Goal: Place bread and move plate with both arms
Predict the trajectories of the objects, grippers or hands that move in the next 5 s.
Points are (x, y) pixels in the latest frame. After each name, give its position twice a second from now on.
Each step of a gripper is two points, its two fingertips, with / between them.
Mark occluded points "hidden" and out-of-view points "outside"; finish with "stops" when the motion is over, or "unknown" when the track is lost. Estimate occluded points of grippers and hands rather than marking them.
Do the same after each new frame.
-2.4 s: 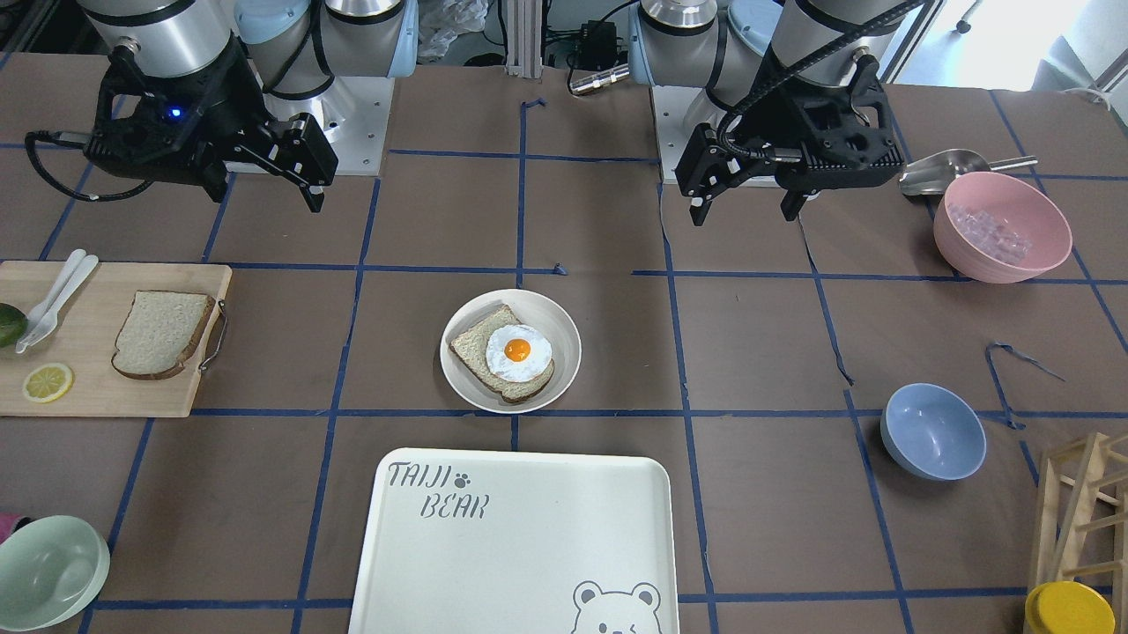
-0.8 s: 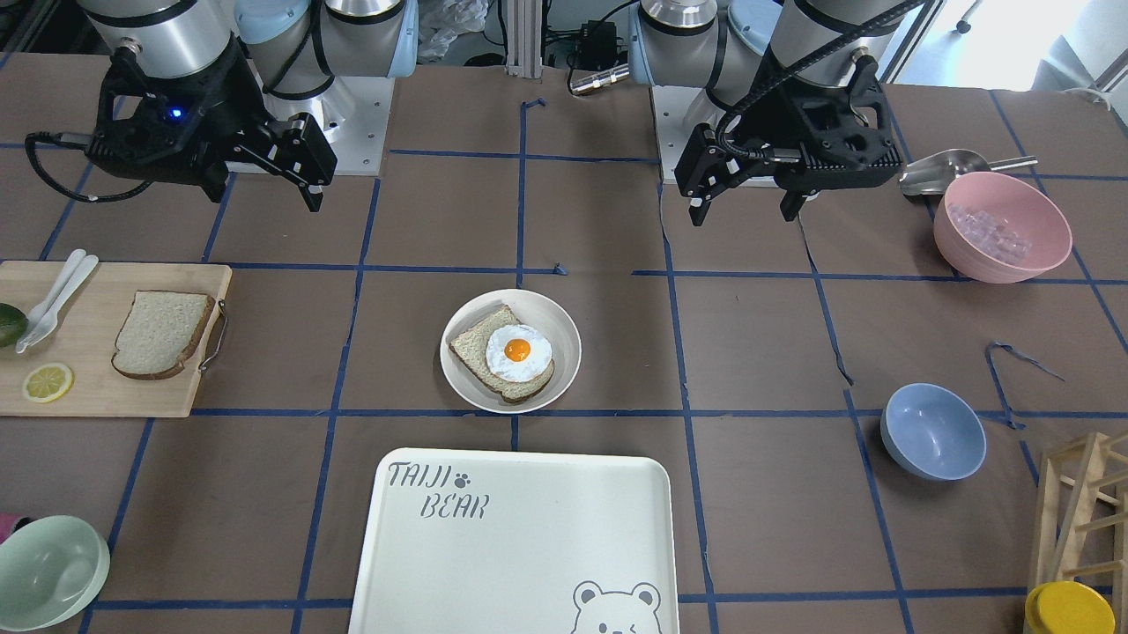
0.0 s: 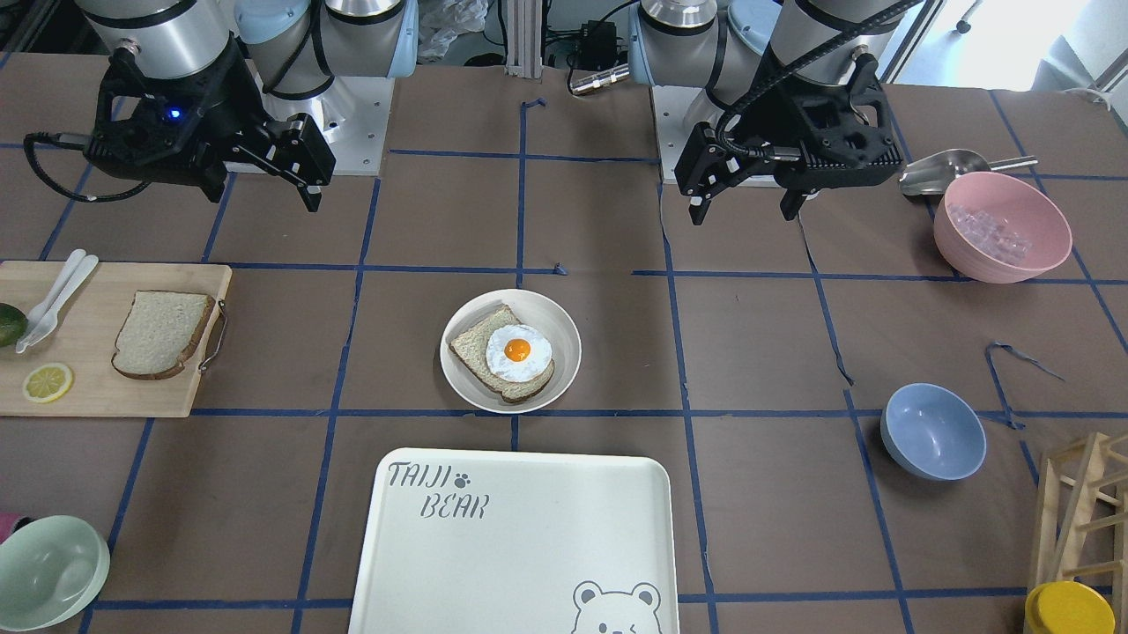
robot's right gripper: (313, 206)/(224, 197) (313, 206)/(224, 197) (313, 209)/(224, 200) (312, 215)/(225, 205) (296, 240)/(214, 227) (249, 298)/(176, 277) (223, 342)/(159, 317) (209, 361)/(151, 337) (196, 370)/(149, 348) (194, 368)/(158, 351) (191, 367)/(159, 352)

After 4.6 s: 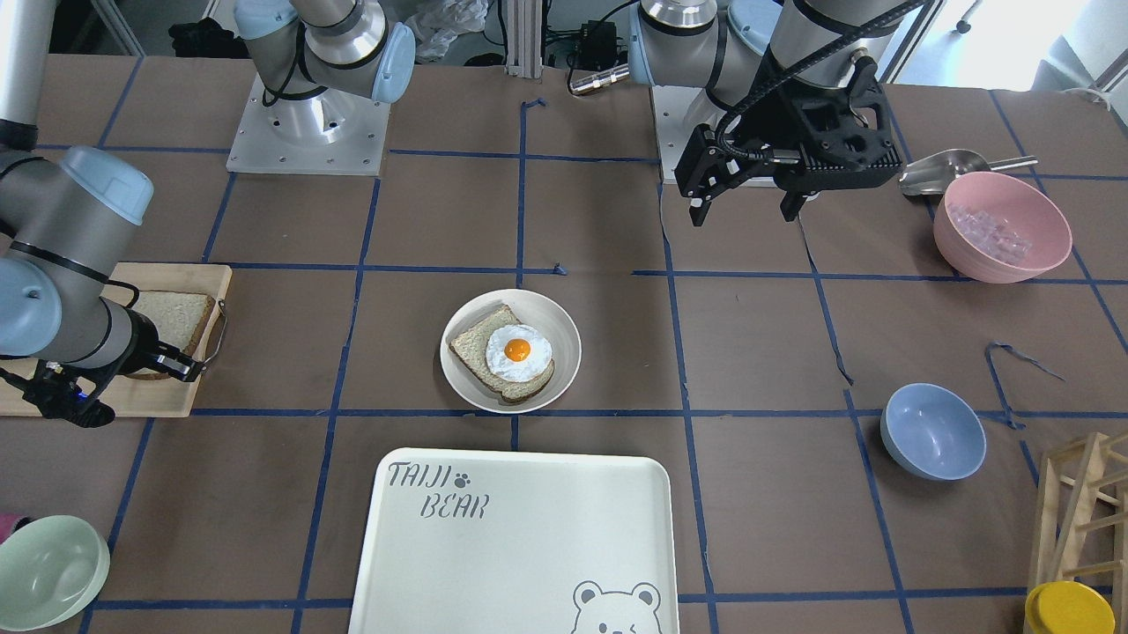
plain bread slice: (162, 333) (162, 333) (162, 333) (163, 333) (163, 330) (162, 324) (158, 316) (190, 300) (242, 279) (343, 271) (448, 292)
robot's right gripper: (194, 368)/(158, 351) (191, 367)/(160, 352) (189, 359)/(176, 354) (182, 358)/(177, 356) (175, 352)/(172, 351) (158, 331)/(155, 330) (147, 316)/(145, 315) (156, 297)/(153, 296) (229, 275)/(226, 274) (339, 263)/(337, 261) (451, 286)/(449, 284)

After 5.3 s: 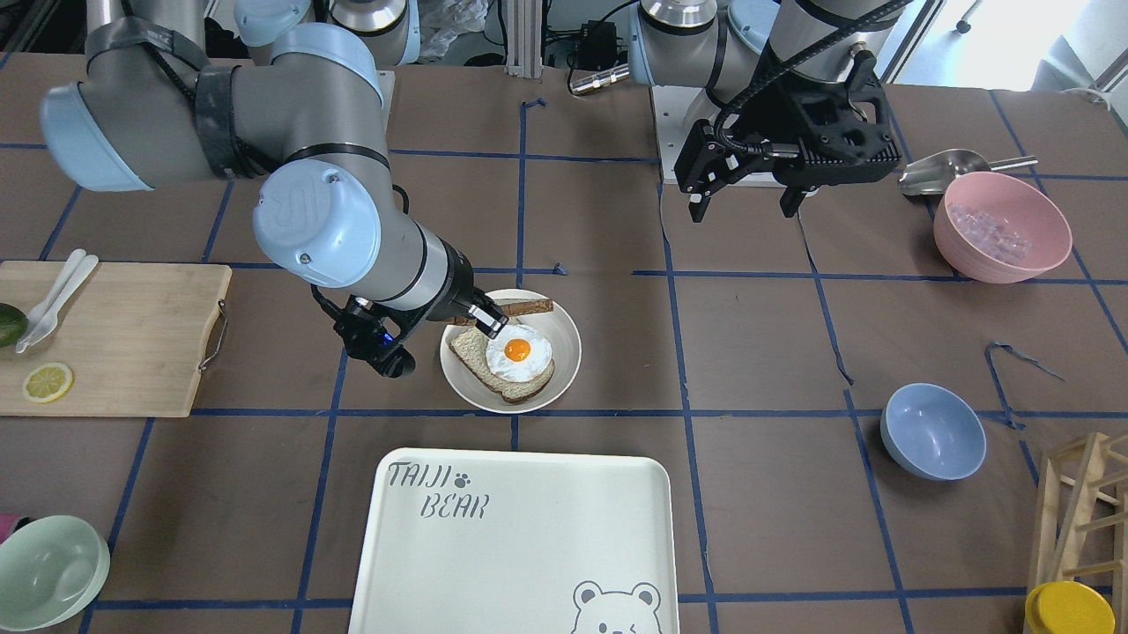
plain bread slice: (497, 312) (507, 321) (509, 331) (505, 341) (502, 351) stops
robot's left gripper: (781, 212)/(698, 216) (782, 212)/(699, 217) (782, 213)/(699, 218) (779, 217)/(697, 222) (778, 221)/(695, 225) (776, 216)/(694, 219) (776, 208)/(695, 212) (771, 220)/(691, 224) (745, 247)/(672, 255) (672, 298)/(610, 308) (630, 320)/(578, 336)
robot's right gripper: (487, 306)/(485, 304) (504, 319)/(502, 317) (507, 326)/(505, 325) (506, 340)/(505, 338) (498, 373)/(496, 370) (490, 393)/(466, 373) (418, 384)/(355, 356) (346, 293)/(263, 286) (328, 254)/(240, 252) (318, 236)/(227, 233) (313, 248)/(220, 245)

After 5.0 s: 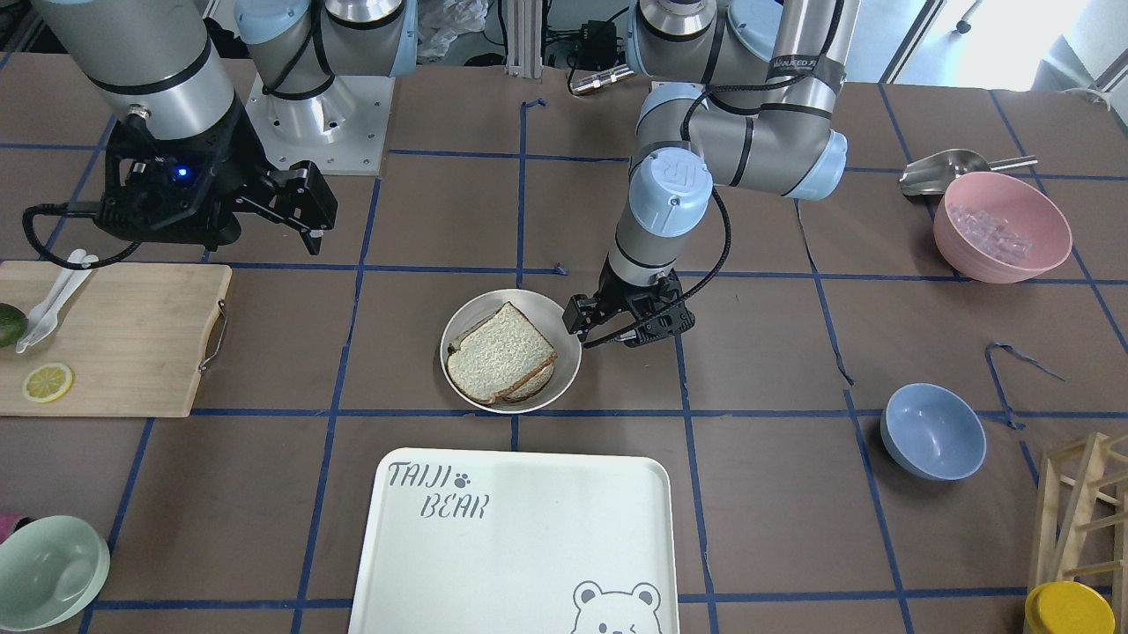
plain bread slice: (500, 352) (505, 356) (510, 359) (511, 371) (506, 388) (504, 428) (507, 496) (506, 547) (506, 560) stops
round white plate: (511, 350) (514, 353) (517, 356) (518, 367) (516, 383) (517, 424) (523, 491) (519, 539) (518, 551) stops
bread slice topped with fried egg: (504, 354) (508, 357) (511, 360) (512, 370) (510, 386) (511, 428) (516, 496) (512, 545) (511, 558) stops
robot's left gripper: (632, 319)/(579, 336) (609, 322)/(562, 341) (590, 336)/(567, 345) (580, 345)/(574, 347) (580, 361)/(577, 361) (593, 393)/(590, 393) (601, 464)/(598, 464) (598, 521)/(595, 521) (595, 538)/(591, 538) (631, 509)/(577, 520) (666, 367)/(592, 379)

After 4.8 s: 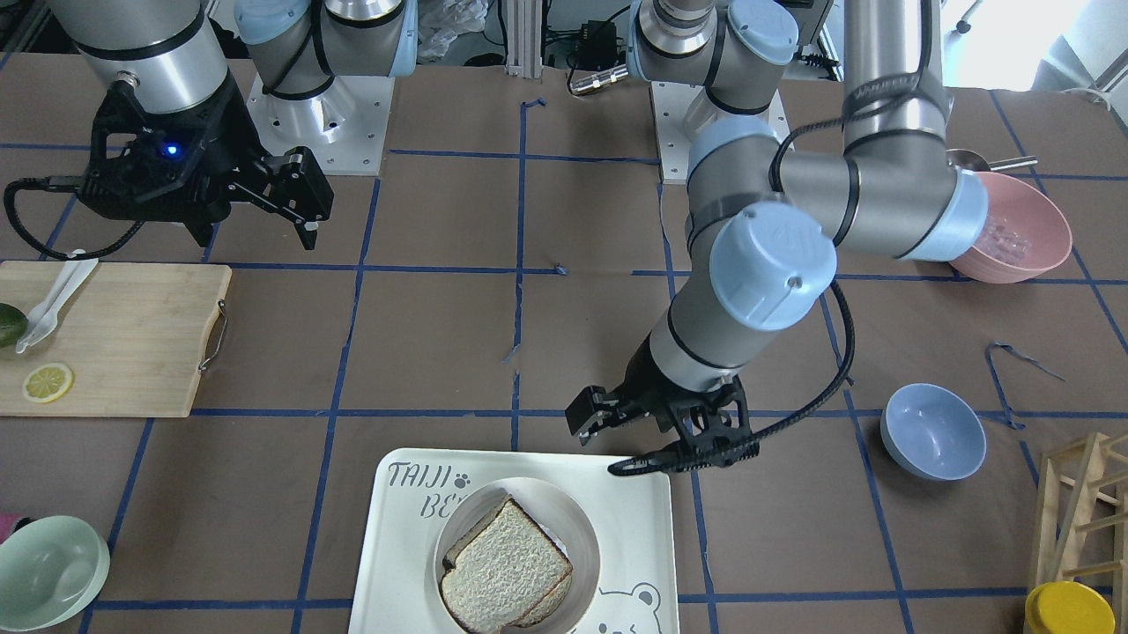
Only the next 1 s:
robot's left gripper: (657, 423)/(586, 436) (681, 252)/(604, 258) (710, 227)/(630, 218)

